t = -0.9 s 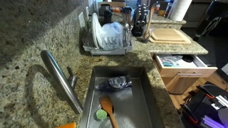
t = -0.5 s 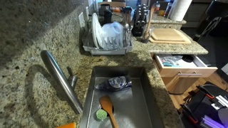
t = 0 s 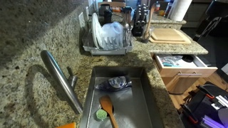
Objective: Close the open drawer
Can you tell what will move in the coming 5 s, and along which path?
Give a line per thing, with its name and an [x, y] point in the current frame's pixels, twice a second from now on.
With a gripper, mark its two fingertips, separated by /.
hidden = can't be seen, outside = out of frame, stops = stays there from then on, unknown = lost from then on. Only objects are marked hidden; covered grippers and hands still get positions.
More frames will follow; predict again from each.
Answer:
gripper: [202, 36]/[195, 40] [205, 50]/[196, 54] [220, 83]/[206, 88] [221, 84]/[203, 90] [224, 88]/[204, 93] outside/[207, 80] outside/[211, 79] outside/[212, 81] outside/[211, 84] [221, 86]/[209, 81] [217, 81]/[207, 75]

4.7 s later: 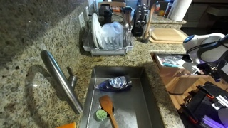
light wooden drawer: [183, 66] [183, 65] [182, 64] [181, 63] [180, 61] [180, 61] [180, 61] [180, 61] [180, 61] [179, 60] [178, 58]
gripper: [217, 81]/[207, 75] [213, 80]/[202, 73] [196, 76]/[186, 70] [196, 73]/[187, 66] [198, 57]/[192, 50] [191, 59]/[185, 51] [177, 61]/[170, 54] [178, 67]/[169, 61] [178, 68]/[170, 62] [179, 71]/[172, 64] [183, 62]/[178, 55]

